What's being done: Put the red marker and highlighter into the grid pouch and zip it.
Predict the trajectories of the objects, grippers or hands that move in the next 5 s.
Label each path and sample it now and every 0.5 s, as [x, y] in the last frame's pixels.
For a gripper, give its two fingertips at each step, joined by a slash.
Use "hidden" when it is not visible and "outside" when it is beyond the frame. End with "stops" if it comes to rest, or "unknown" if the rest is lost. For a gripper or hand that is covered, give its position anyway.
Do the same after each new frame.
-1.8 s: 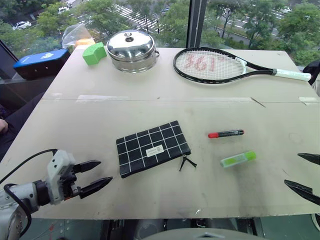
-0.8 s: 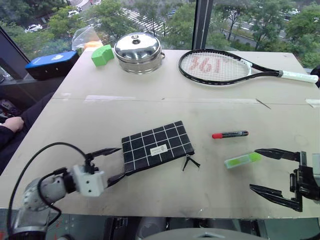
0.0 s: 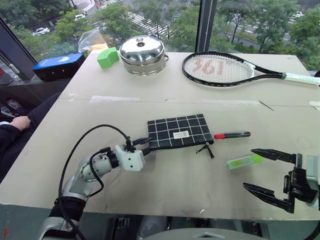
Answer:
black grid pouch: [179, 132] [181, 132] [179, 125] [178, 117] [178, 114] [181, 118] [184, 119] [186, 119] [188, 118] stops
red marker: [233, 135] [231, 134] [228, 134] [226, 133] [225, 133] hidden hidden hidden hidden [225, 133] [225, 133]
green highlighter: [245, 161] [243, 161] [241, 160] [239, 159] stops
left gripper: [154, 138]/[154, 148] [166, 129]/[166, 148] [166, 125]/[166, 137] [167, 121]/[166, 127] [168, 119]/[166, 122] [170, 117]/[168, 121] [172, 119]/[171, 123] [173, 120]/[172, 123] [174, 120]/[173, 124] [174, 121]/[173, 124] [176, 120]/[175, 123]
right gripper: [250, 150]/[243, 184] [247, 149]/[238, 181] [225, 132]/[217, 155] [202, 116]/[196, 128] [197, 110]/[194, 114] [192, 119]/[190, 122] [184, 123]/[183, 126] [188, 122]/[186, 125] [194, 119]/[192, 123] [203, 113]/[202, 116] [186, 119]/[185, 121]

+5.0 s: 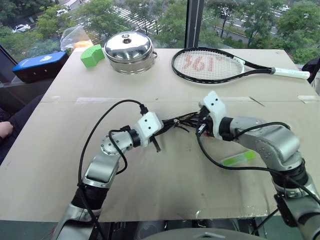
black grid pouch: [190, 119] [186, 118] [182, 116] [178, 115] [181, 116] [187, 115] [190, 115] [190, 116] [189, 118] [191, 119] [193, 116]
red marker: [225, 133] [225, 133] [225, 133] [225, 133] [221, 129] [216, 116] hidden hidden hidden hidden hidden
green highlighter: [238, 158] [238, 158] [238, 158] [238, 158] [238, 158] [238, 158] [238, 158] [238, 158] [238, 158] [228, 136] hidden
left gripper: [176, 120]/[175, 123] [173, 120]/[172, 123] [169, 119]/[169, 123] [166, 119]/[166, 123] [168, 120]/[168, 123] [175, 118]/[174, 122] [179, 118]/[178, 122] [178, 119]/[177, 123] [175, 122]/[174, 125] [176, 123]/[175, 126] [181, 121]/[180, 125]
right gripper: [186, 119]/[185, 121] [199, 123]/[197, 128] [212, 127]/[209, 135] [223, 131]/[220, 140] [220, 127]/[220, 132] [213, 114]/[213, 119] [197, 111]/[197, 116] [217, 131]/[218, 142] [237, 149]/[238, 161] [229, 132]/[228, 141] [202, 114]/[202, 124]

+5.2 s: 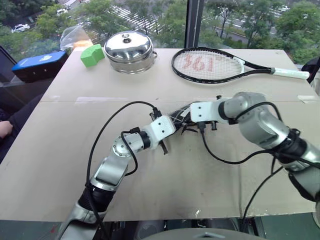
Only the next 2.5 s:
left gripper: [183, 121]/[182, 124] [180, 119]/[179, 123] [175, 122]/[174, 126] [173, 123]/[172, 127] [175, 123]/[174, 126] [178, 122]/[177, 125]
right gripper: [189, 112]/[189, 121] [209, 106]/[202, 127] [182, 119]/[174, 132] [175, 124]/[173, 127] [196, 124]/[195, 127] [225, 125]/[222, 128]

